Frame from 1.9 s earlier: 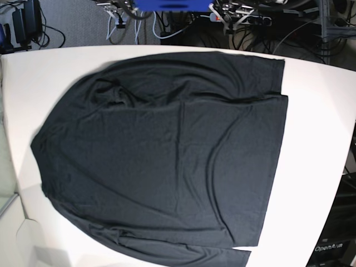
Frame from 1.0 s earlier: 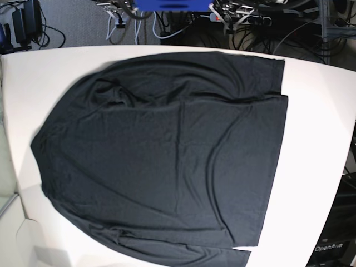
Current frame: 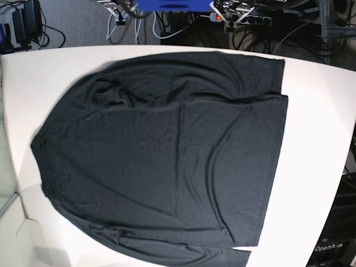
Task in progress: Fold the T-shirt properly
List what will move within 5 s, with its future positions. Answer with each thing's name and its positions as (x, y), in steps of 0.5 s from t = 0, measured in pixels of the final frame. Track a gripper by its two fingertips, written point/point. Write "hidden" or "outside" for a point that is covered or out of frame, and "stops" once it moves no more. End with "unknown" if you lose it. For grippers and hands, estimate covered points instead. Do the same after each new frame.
robot's left gripper: (225, 6)/(225, 6) outside outside outside (244, 1)/(244, 1) (242, 6)/(242, 6) (251, 4)/(251, 4) outside (257, 3)/(257, 3) (270, 30)/(270, 30) (288, 44)/(288, 44)
robot's right gripper: outside outside outside outside outside outside outside outside outside (76, 21)/(75, 21) (76, 40)/(74, 40)

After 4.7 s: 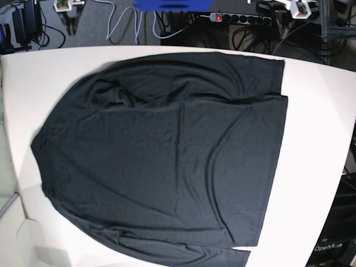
robot's left gripper: (278, 34)/(278, 34) (292, 50)/(284, 51) (288, 63)/(274, 64) (287, 63)/(272, 64) (296, 57)/(282, 60) (292, 63)/(279, 66) (294, 64)/(280, 67) (286, 68)/(273, 71) (279, 71)/(279, 71) stops
robot's right gripper: (76, 32)/(75, 32) (76, 41)/(74, 41) (76, 41)/(75, 41) (77, 41)/(75, 41) (78, 42)/(76, 42) (77, 42)/(76, 42) (77, 42)/(75, 42) (77, 42)/(75, 42) (77, 42)/(75, 42) (75, 49)/(74, 49) (103, 69)/(92, 69)

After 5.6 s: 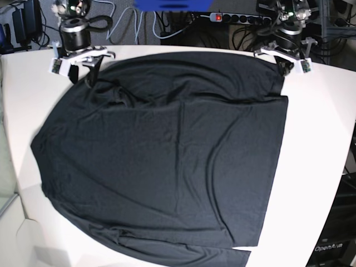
dark grey long-sleeved T-shirt: (166, 155) (166, 155) (166, 155) (166, 156) (165, 159) (164, 162) (164, 165) (163, 172) (164, 175) stops
robot's left gripper: (280, 73)/(280, 73) (280, 73)/(279, 73) (280, 72)/(279, 72) (280, 72)/(279, 72) (281, 75)/(280, 75) (283, 83)/(282, 83) (288, 98)/(287, 98) (292, 119)/(291, 119) (291, 129)/(290, 129) (289, 126)/(289, 127) (292, 130)/(292, 131)
robot's right gripper: (95, 84)/(81, 81) (93, 78)/(81, 74) (94, 84)/(82, 79) (95, 89)/(89, 87) (91, 91)/(89, 90) (87, 100)/(86, 99) (87, 110)/(85, 109) (83, 123)/(81, 122) (86, 146)/(84, 146) (89, 146)/(88, 145) (91, 153)/(90, 152)

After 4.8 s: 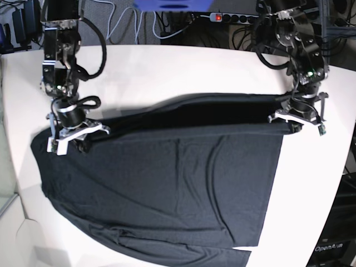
robot's left gripper: (293, 128)/(292, 128) (290, 133)/(290, 134) (290, 131)/(289, 131) (295, 121)/(282, 126) (297, 113)/(283, 117) (285, 100)/(271, 103) (288, 91)/(274, 94) (292, 95)/(279, 99) (291, 98)/(278, 103) (284, 105)/(284, 106) (279, 102)/(278, 102)
robot's right gripper: (90, 150)/(89, 149) (94, 152)/(93, 152) (95, 151)/(93, 151) (95, 151)/(93, 151) (99, 152)/(86, 150) (87, 149)/(74, 147) (86, 145)/(73, 142) (86, 144)/(73, 142) (87, 142)/(74, 139) (86, 142)/(72, 140) (82, 143)/(69, 140)

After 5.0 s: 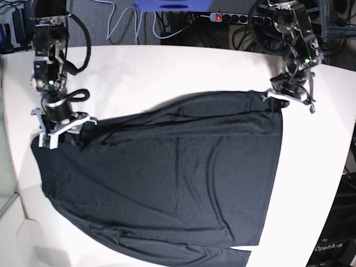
dark grey long-sleeved T-shirt: (164, 175) (164, 175) (164, 175) (165, 175) (164, 175) (164, 175) (163, 176) (161, 178) (160, 181) stops
robot's left gripper: (279, 102)/(278, 102) (280, 103)/(279, 103) (282, 102)/(282, 103) (287, 102)/(287, 102) (287, 102)/(287, 102) (287, 103)/(287, 104) (287, 117)/(287, 117) (285, 148)/(285, 148) (293, 151)/(292, 151) (293, 159)/(293, 159) (293, 176)/(292, 176)
robot's right gripper: (82, 143)/(69, 140) (71, 137)/(57, 134) (71, 140)/(54, 135) (53, 140)/(39, 132) (58, 140)/(44, 132) (52, 135)/(51, 135) stops

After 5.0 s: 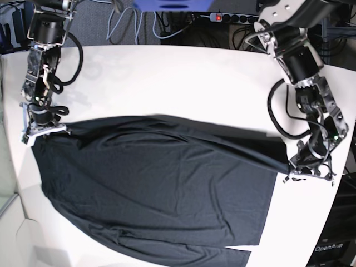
dark grey long-sleeved T-shirt: (159, 184) (158, 184) (158, 185) (159, 187) (159, 194) (158, 194) (157, 194) (155, 194) stops
robot's left gripper: (293, 176)/(292, 176) (286, 173)/(285, 173) (285, 171)/(285, 171) (286, 171)/(285, 172) (287, 177)/(286, 177) (285, 180)/(285, 180) (286, 188)/(286, 188) (276, 193)/(275, 193) (274, 205)/(273, 205) (263, 204)/(263, 204) (274, 201)/(256, 205)
robot's right gripper: (52, 135)/(51, 134) (52, 135)/(51, 134) (50, 137)/(49, 136) (47, 152)/(46, 152) (38, 163)/(37, 162) (39, 158)/(38, 157) (41, 148)/(40, 147) (41, 148)/(40, 148) (41, 144)/(40, 144) stops

